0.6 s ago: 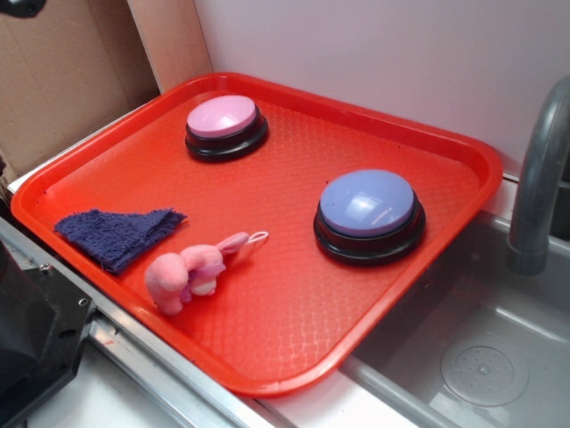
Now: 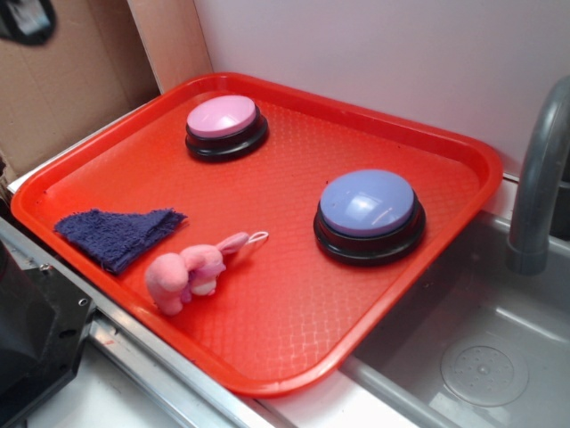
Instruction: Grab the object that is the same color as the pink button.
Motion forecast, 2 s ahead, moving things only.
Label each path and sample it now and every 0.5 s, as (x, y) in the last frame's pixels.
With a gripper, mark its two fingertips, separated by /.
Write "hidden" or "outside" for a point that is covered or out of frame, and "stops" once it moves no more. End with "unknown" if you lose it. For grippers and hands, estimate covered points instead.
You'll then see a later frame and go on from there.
pink plush bunny: (190, 272) (190, 272) (189, 273) (187, 273) (177, 255)
robot's right gripper: outside/(39, 30) (92, 138)/(145, 154) (138, 219)/(195, 245) (153, 260)/(208, 286) (158, 267)/(198, 287)

